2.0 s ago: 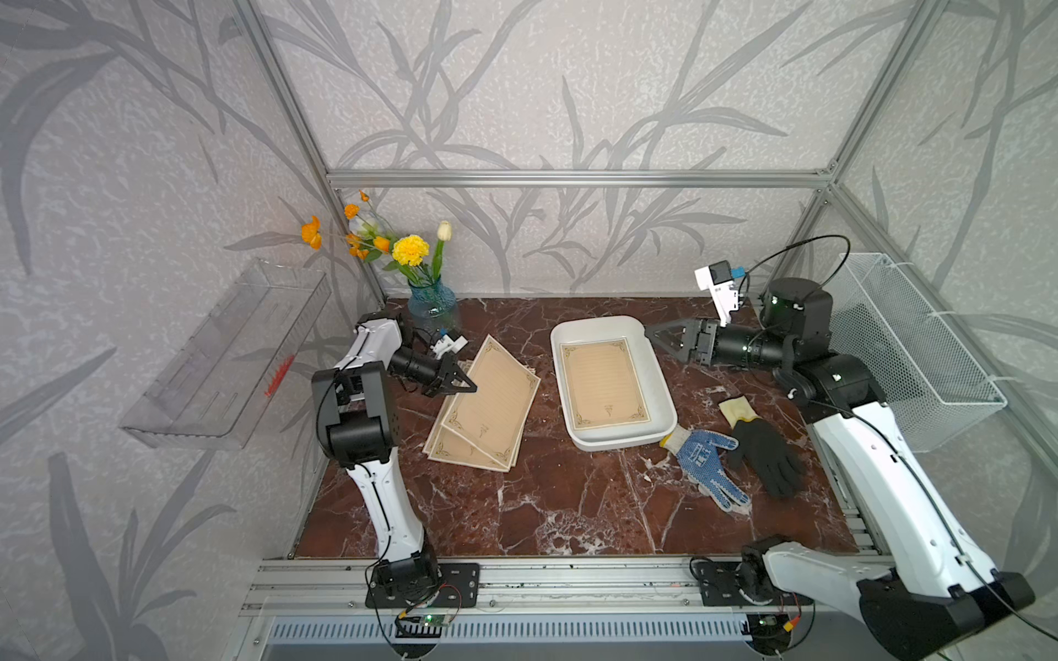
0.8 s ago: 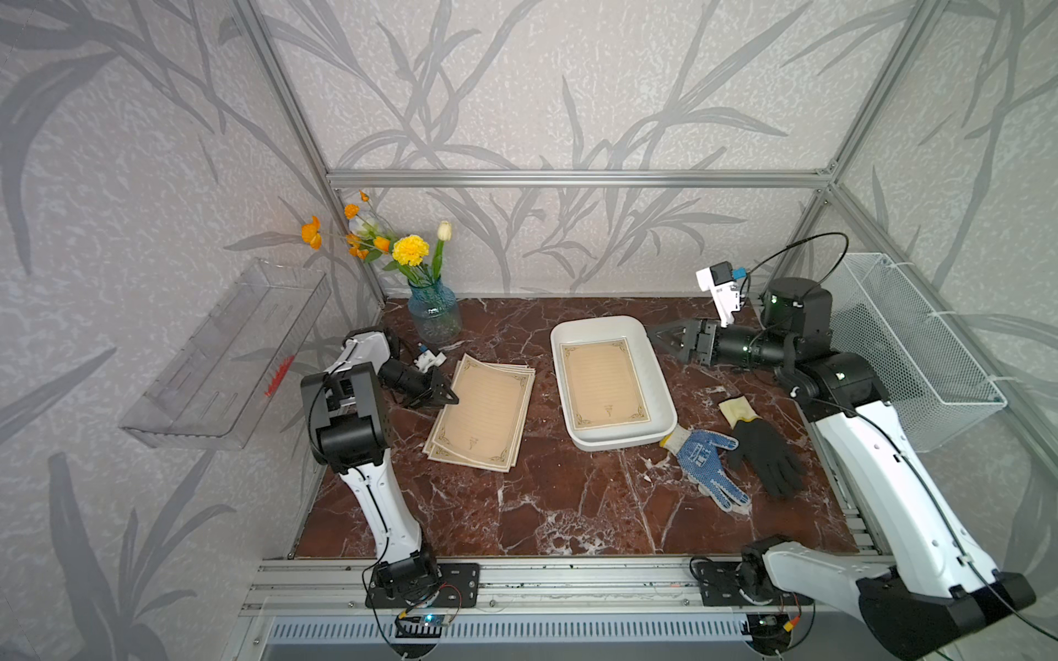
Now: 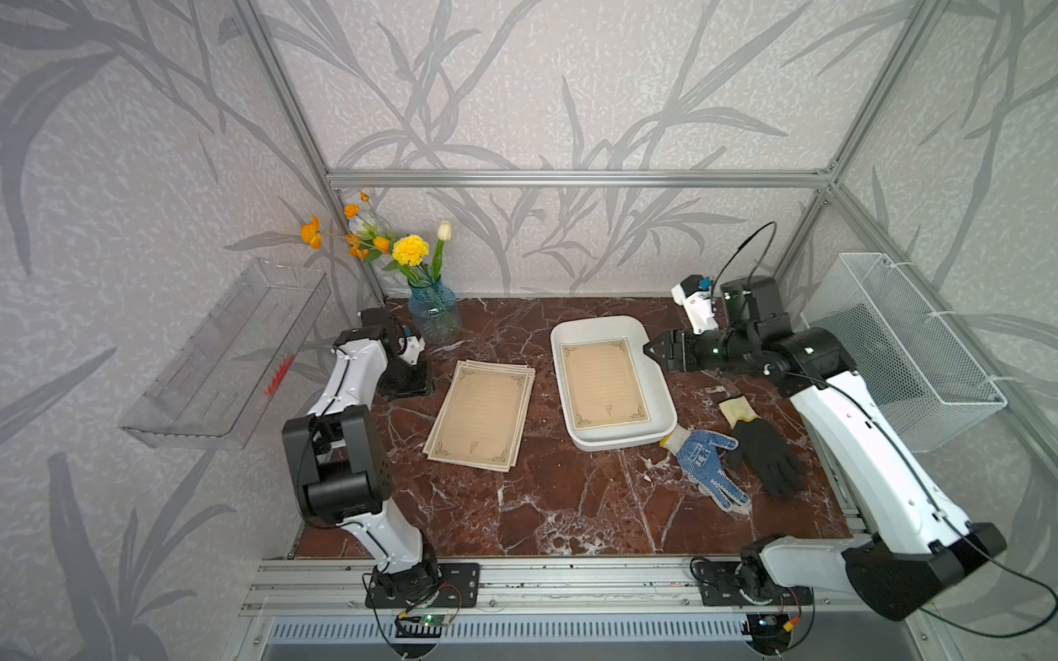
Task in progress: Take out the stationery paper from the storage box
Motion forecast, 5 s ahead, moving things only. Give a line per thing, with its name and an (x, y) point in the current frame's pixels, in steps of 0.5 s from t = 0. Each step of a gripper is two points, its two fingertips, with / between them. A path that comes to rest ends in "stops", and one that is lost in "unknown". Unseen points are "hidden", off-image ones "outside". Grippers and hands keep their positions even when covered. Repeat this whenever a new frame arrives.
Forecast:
robot's left gripper: (418, 394)/(437, 392) (500, 353)/(523, 351) (540, 367)/(561, 363) (543, 378)/(560, 373) (547, 382)/(563, 377) stops
robot's right gripper: (644, 350)/(668, 347) (624, 373)/(646, 369) (621, 379)/(644, 376) (619, 382)/(641, 380) (609, 379)/(626, 380) (608, 369)/(614, 372) (606, 376)/(614, 379) (610, 364)/(631, 365) (616, 374)/(641, 374) (610, 376)/(631, 378) (607, 379)/(616, 385)

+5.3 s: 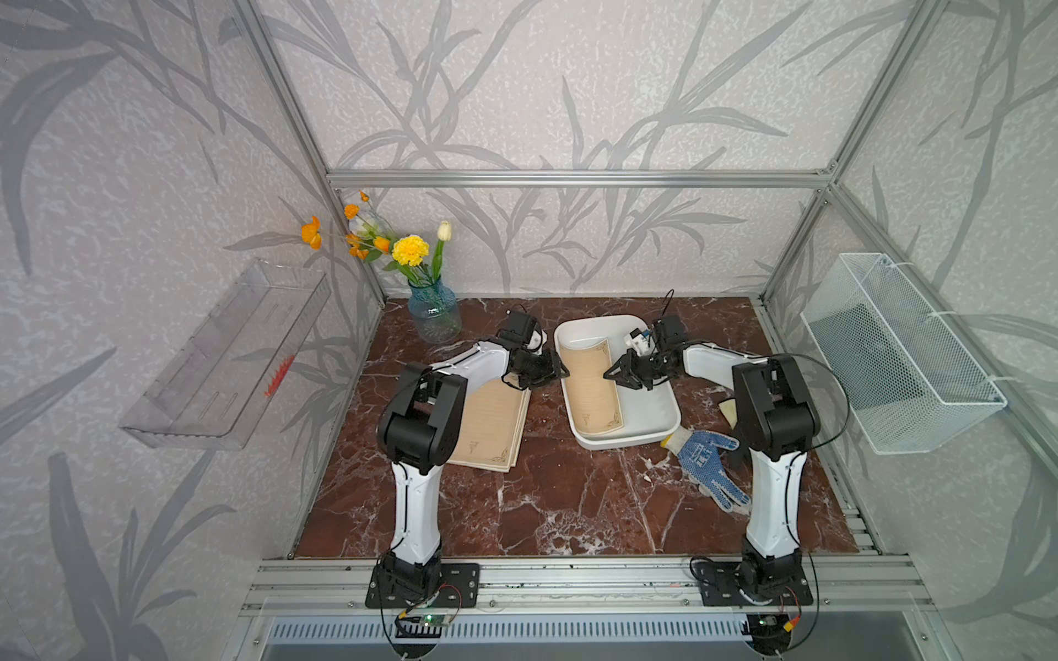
beige stationery sheet: (590, 387) (591, 381) (596, 343) (592, 306) (614, 286) (618, 288) (617, 294) (608, 300) (597, 303) (558, 295) (511, 308)
robot's left gripper: (553, 381)/(568, 374) (553, 375)/(569, 368) (535, 321)/(556, 318) (499, 311)/(525, 318) (523, 304)/(543, 327) (538, 290)/(550, 323) (528, 324)/(542, 363) (537, 320)/(544, 340) (536, 337)/(536, 339) (509, 306)/(509, 306) (471, 313)/(471, 313)
robot's right gripper: (604, 376)/(609, 380) (609, 370)/(610, 370) (611, 335)/(611, 335) (634, 312)/(635, 311) (672, 296)/(674, 295) (673, 301)/(674, 300) (676, 295)/(677, 294) (669, 307)/(670, 306) (653, 323)/(654, 322) (647, 327)/(668, 294) (635, 324)/(657, 293)

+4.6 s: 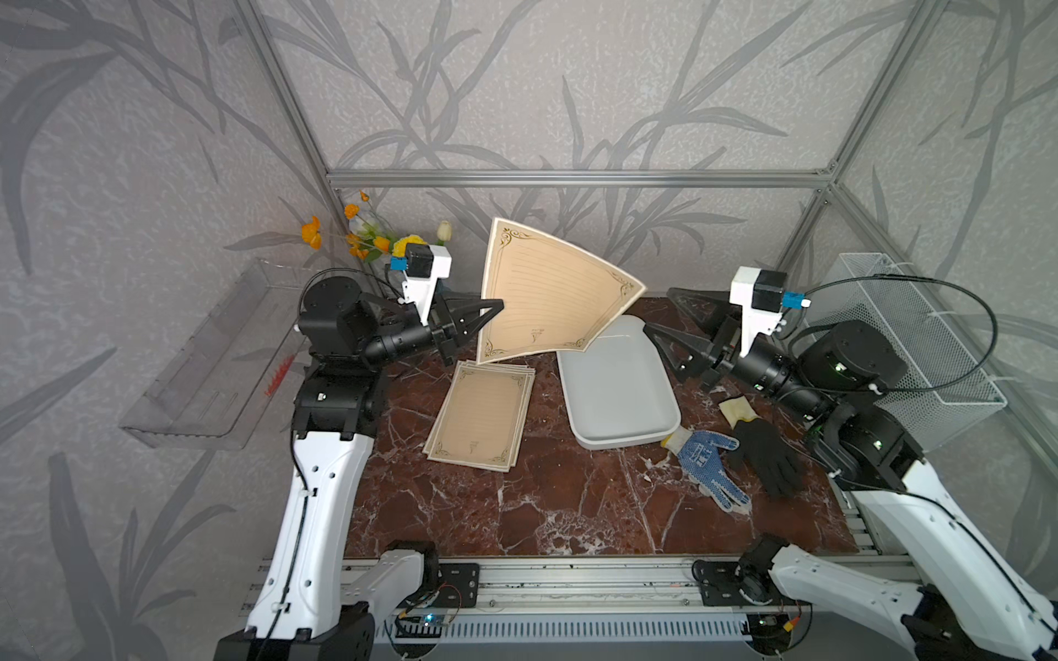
beige stationery sheet: (549, 292) (503, 315) (482, 383) (489, 393) (491, 397) (483, 402) (481, 408) stops
robot's left gripper: (500, 302)/(501, 303) (468, 323)/(468, 323) (474, 374)/(474, 374) (485, 382)/(485, 382) (478, 387)/(478, 387) (465, 390)/(465, 390) (463, 398)/(463, 398) (453, 409)/(458, 406) (430, 411)/(447, 404) (415, 365)/(439, 364) (398, 391)/(436, 386)
robot's right gripper: (645, 325)/(667, 292) (632, 325)/(653, 294) (624, 332)/(644, 300) (623, 335)/(643, 303) (619, 342)/(638, 310) (615, 343)/(633, 311) (613, 343)/(631, 312) (618, 342)/(636, 310) (620, 339)/(640, 309) (661, 295)/(696, 286) (705, 394)/(737, 392)

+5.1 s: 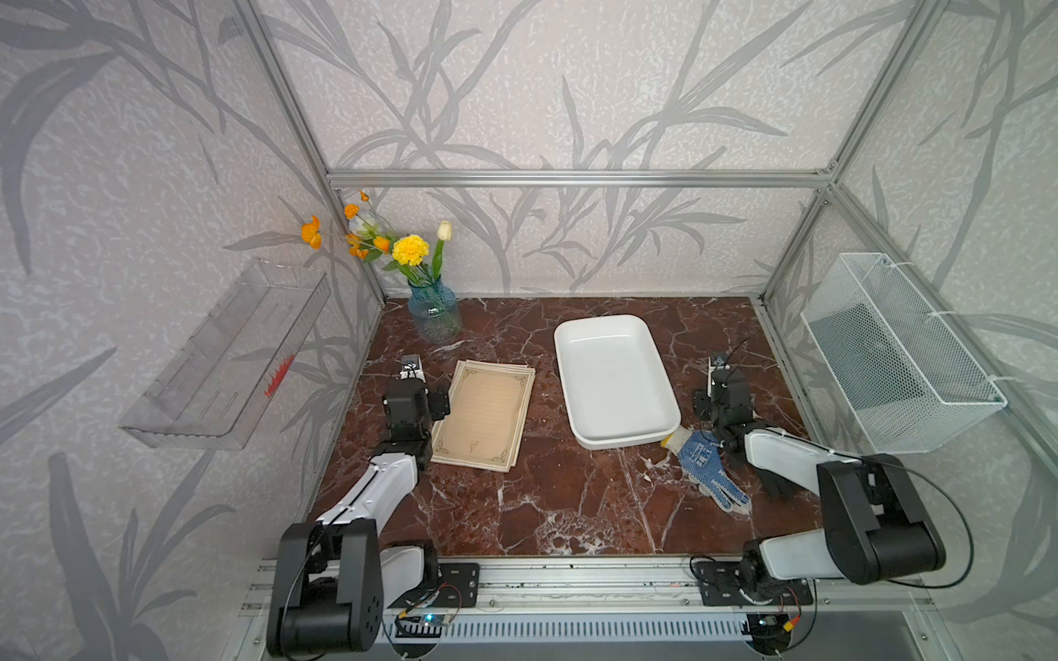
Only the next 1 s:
robot's left gripper: (399, 391)/(436, 386) (427, 387)/(462, 386) (421, 390)/(460, 387)

